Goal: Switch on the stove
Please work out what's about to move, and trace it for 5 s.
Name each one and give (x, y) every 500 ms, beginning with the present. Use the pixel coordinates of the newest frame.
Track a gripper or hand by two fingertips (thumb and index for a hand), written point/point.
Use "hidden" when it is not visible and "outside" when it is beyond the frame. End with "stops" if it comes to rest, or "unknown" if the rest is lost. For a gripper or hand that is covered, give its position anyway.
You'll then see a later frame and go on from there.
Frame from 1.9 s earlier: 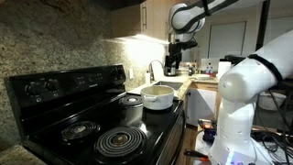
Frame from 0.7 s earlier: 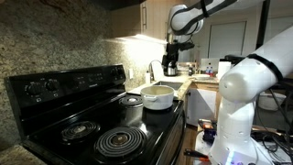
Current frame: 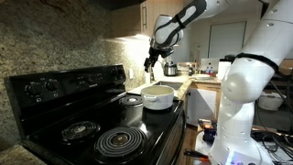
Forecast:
gripper: (152, 67)/(146, 71) (152, 66)/(145, 70) (146, 63)/(139, 67) (135, 65)/(127, 68) (136, 61)/(128, 64) (137, 62)/(129, 66) (131, 67)/(124, 72) (131, 68)/(124, 72) (129, 73)/(123, 77) (134, 67)/(128, 69) (133, 67)/(128, 69)

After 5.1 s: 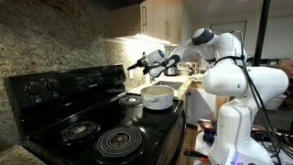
gripper: (133, 67)/(128, 69) (133, 67)/(128, 69) (133, 67)/(128, 69) (133, 67)/(128, 70) (127, 66)/(121, 69) (126, 67)/(120, 69) stops

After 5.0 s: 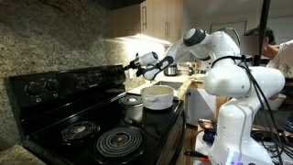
gripper: (126, 68)/(120, 71) (123, 71)/(118, 74) (122, 73)/(118, 74) (122, 71)/(117, 72) (123, 66)/(117, 67) (124, 69)/(118, 71) (125, 71)/(119, 72) (126, 73)/(122, 74) (124, 73)/(122, 74) stops

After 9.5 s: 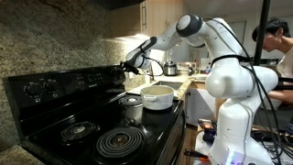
human hand: outside outside outside (276, 56)/(263, 60) (283, 47)/(270, 52) outside (272, 48)/(264, 50) outside outside outside outside
gripper: (122, 72)/(120, 71) (122, 74)/(117, 71) (120, 75)/(112, 70) (116, 78)/(107, 73) (118, 80)/(109, 79) (119, 81)/(112, 82) (119, 81)/(115, 82) (121, 70)/(117, 72) (133, 55)/(130, 54) (146, 59)/(144, 59) (145, 73)/(143, 75)

